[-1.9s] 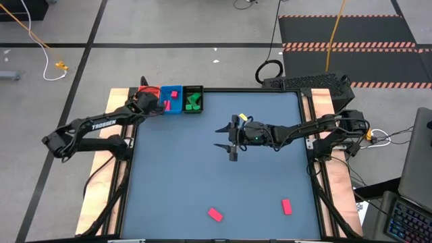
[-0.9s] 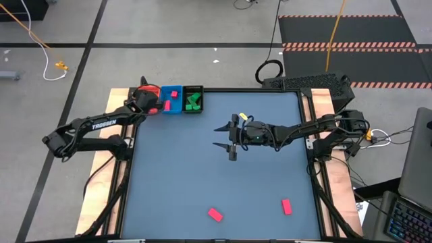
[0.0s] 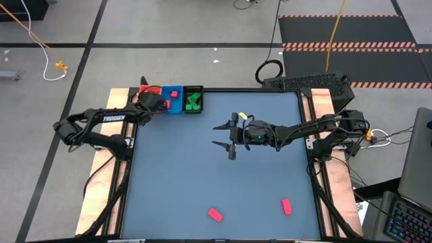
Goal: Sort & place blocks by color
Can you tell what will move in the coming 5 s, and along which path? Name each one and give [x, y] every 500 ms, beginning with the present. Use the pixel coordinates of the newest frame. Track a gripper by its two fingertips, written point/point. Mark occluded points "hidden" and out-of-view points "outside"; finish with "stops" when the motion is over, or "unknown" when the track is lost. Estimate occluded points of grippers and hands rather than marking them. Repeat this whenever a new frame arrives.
pink rectangular block: [287, 207] [287, 207] [287, 207] [287, 207] [287, 207] [287, 207] hidden hidden hidden hidden [215, 149]
robot's left gripper: [151, 103]/[151, 103] [157, 100]/[157, 100] [184, 125]/[184, 125] [192, 144]/[193, 146] [200, 134]/[202, 148] [202, 129]/[205, 144] [203, 129]/[206, 143] [203, 132]/[206, 145] [203, 133]/[205, 146] [203, 133]/[205, 145] [206, 143]/[204, 154]
robot's right gripper: [212, 141]/[213, 129] [212, 142]/[213, 130] [217, 163]/[213, 151] [226, 173]/[225, 162] [261, 186]/[267, 177] [279, 201]/[289, 196] [281, 205]/[291, 201] [284, 207]/[291, 202] [270, 205]/[274, 201] [234, 165]/[235, 159] [215, 153]/[216, 146]

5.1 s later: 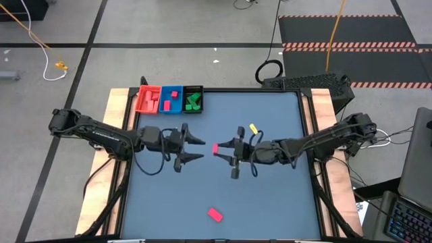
pink rectangular block: [215, 149] [213, 148] [210, 146] [207, 146] [206, 139] [201, 124] [191, 116] [181, 107] [175, 102] stops
robot's left gripper: [206, 144]/[204, 155] [208, 147]/[207, 159] [209, 142]/[209, 154] [210, 142]/[210, 154] [210, 141]/[210, 147] [201, 119]/[204, 124] [175, 97]/[180, 99] [170, 97]/[179, 99] [182, 101]/[192, 107] [206, 131]/[208, 142] [212, 136]/[213, 148]
robot's right gripper: [214, 151]/[216, 145] [211, 148]/[212, 142] [209, 150]/[210, 144] [205, 150]/[206, 144] [205, 151]/[206, 141] [212, 154]/[215, 143] [216, 158]/[218, 147] [215, 158]/[216, 146] [216, 158]/[217, 146] [223, 178]/[220, 167] [227, 185]/[226, 174]

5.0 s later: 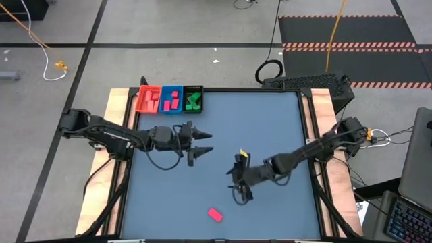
pink rectangular block: [215, 215] [215, 215] [215, 214] [215, 214] [215, 213] [215, 213] [210, 187] [206, 181] stops
robot's left gripper: [212, 136]/[213, 148] [214, 145]/[213, 155] [211, 166]/[207, 179] [208, 173]/[204, 186] [207, 179]/[202, 191] [207, 176]/[203, 189] [206, 179]/[202, 192] [205, 175]/[202, 188] [204, 176]/[201, 189] [207, 177]/[205, 189] [208, 176]/[206, 188]
robot's right gripper: [227, 185]/[226, 174] [228, 201]/[228, 191] [217, 219]/[219, 204] [214, 221]/[217, 208] [216, 220]/[218, 210] [217, 215]/[218, 209] [211, 190]/[213, 184] [207, 183]/[209, 177] stops

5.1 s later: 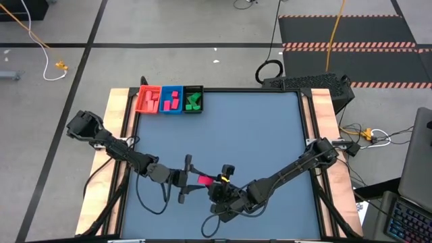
pink rectangular block: [205, 180] [206, 178] [200, 134] [182, 109] [172, 95] [172, 98] [173, 101] stops
robot's left gripper: [208, 176]/[206, 187] [208, 175]/[207, 182] [202, 132]/[204, 138] [177, 96]/[181, 99] [169, 91]/[174, 94] [166, 92]/[179, 98] [192, 111]/[197, 120] [195, 145]/[194, 156] [195, 148]/[195, 159] [201, 147]/[202, 158] [198, 148]/[199, 159]
robot's right gripper: [207, 182]/[209, 176] [206, 183]/[210, 173] [206, 188]/[211, 174] [207, 191]/[211, 177] [208, 191]/[211, 177] [208, 191]/[211, 177] [211, 186]/[216, 173] [227, 178]/[233, 166] [236, 167]/[238, 158] [238, 165]/[240, 156] [243, 162]/[245, 153]

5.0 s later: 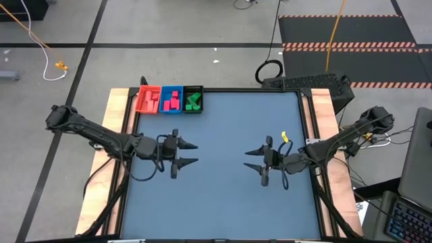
robot's left gripper: [198, 148]/[199, 159] [185, 150]/[185, 150] [171, 151]/[171, 151] [166, 151]/[166, 151] stops
robot's right gripper: [243, 162]/[245, 153] [252, 154]/[253, 152] [262, 151]/[262, 151] [266, 149]/[266, 149] stops

